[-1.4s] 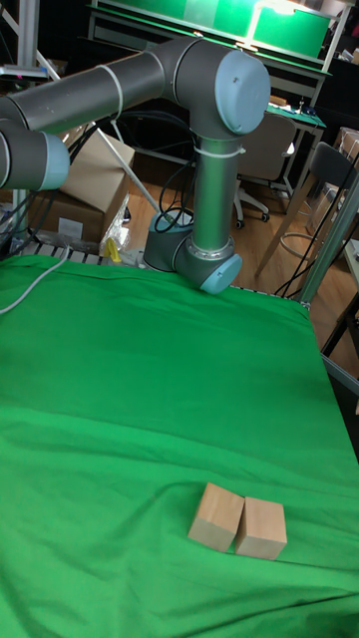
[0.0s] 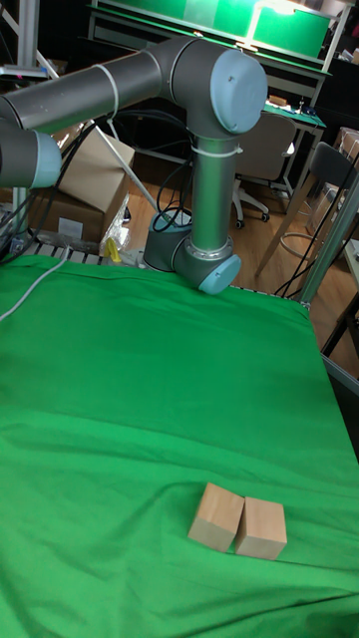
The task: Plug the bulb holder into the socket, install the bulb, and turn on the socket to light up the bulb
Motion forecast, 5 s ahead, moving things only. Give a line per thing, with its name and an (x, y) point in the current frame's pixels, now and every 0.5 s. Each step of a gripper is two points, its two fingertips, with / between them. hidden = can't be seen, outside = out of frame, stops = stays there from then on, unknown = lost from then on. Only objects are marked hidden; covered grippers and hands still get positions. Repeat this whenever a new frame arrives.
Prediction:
white light bulb: hidden hidden hidden hidden (0, 375) (0, 374) (0, 372) (0, 370) (0, 366) (0, 362) (0, 358)

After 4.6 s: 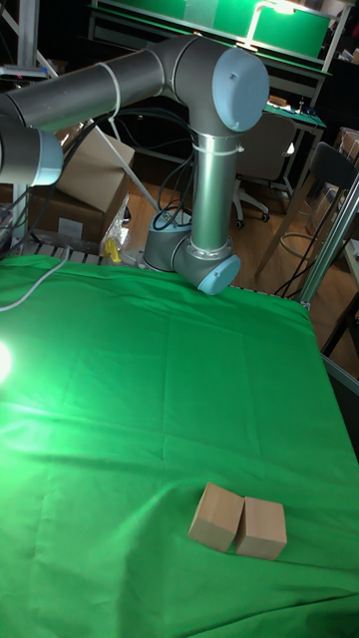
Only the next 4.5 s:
black robot gripper: outside outside outside outside outside outside outside outside (7, 326)/(8, 318) (22, 328)/(25, 320)

